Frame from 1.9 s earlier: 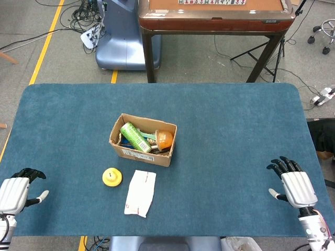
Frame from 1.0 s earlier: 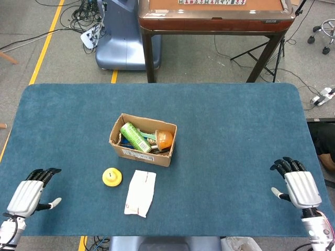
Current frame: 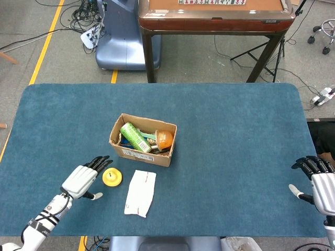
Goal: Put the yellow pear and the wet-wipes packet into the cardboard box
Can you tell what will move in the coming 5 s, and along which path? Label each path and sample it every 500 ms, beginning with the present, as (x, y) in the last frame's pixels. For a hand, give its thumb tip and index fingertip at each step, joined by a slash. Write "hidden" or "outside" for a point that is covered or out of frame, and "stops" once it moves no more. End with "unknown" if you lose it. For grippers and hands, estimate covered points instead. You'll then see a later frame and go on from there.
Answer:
yellow pear: (112, 177) (112, 177) (112, 177) (112, 177) (112, 179) (109, 180) (107, 172) (117, 156) (137, 145) (145, 140) (145, 143)
left robot hand: (102, 194)/(113, 161) (110, 196)/(121, 170) (114, 190)/(123, 167) (115, 191)/(124, 168) (114, 190)/(121, 171) (112, 190)/(117, 171) (111, 183)/(115, 162) (123, 167)/(125, 145) (142, 156)/(148, 129) (147, 153)/(157, 119) (133, 173)/(146, 140)

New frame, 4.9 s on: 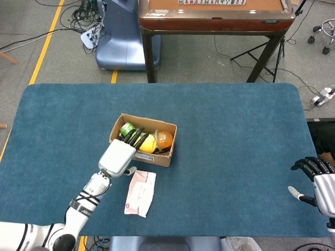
white and pink wet-wipes packet: (140, 193) (140, 193) (140, 193) (140, 193) (140, 193) (140, 195) (139, 195) (138, 191) (129, 181) (124, 175) (121, 172)
left robot hand: (136, 168)/(148, 134) (122, 191)/(138, 163) (116, 212)/(132, 192) (122, 218)/(141, 211) (127, 216)/(144, 211) (131, 217)/(148, 213) (134, 218)/(151, 215) (132, 215)/(147, 212) (117, 205)/(127, 198) (106, 197)/(116, 185) (103, 191)/(114, 174)
right robot hand: (288, 187)/(291, 168) (294, 185)/(298, 167) (298, 183)/(303, 165) (299, 183)/(305, 164) (301, 182)/(307, 164) (303, 182)/(309, 164) (306, 181)/(313, 163) stops

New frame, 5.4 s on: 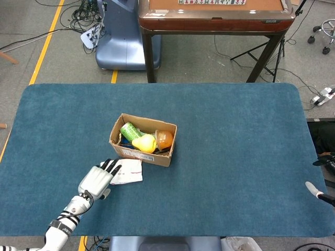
white and pink wet-wipes packet: (121, 172) (121, 172) (121, 172) (122, 172) (122, 172) (122, 173) (121, 173) (116, 167) (111, 158) (125, 148) (142, 139)
left robot hand: (109, 190)/(121, 165) (113, 186)/(122, 161) (112, 183)/(119, 158) (111, 184)/(118, 158) (112, 186)/(119, 159) (113, 184)/(118, 160) (112, 184)/(116, 162) (105, 180)/(108, 157) (99, 171)/(100, 147) (113, 162)/(114, 136) (130, 152)/(133, 124)

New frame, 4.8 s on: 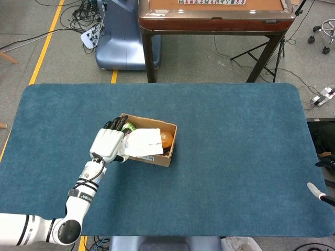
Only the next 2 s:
white and pink wet-wipes packet: (140, 143) (143, 134) (140, 133) stops
left robot hand: (128, 156)/(130, 131) (133, 147)/(136, 113) (120, 152)/(121, 118) (95, 168)/(98, 136) (72, 182)/(73, 154)
right robot hand: (308, 183)/(315, 164) (307, 183)/(314, 164) (305, 184)/(311, 165) (302, 185)/(308, 166) (307, 187)/(313, 167)

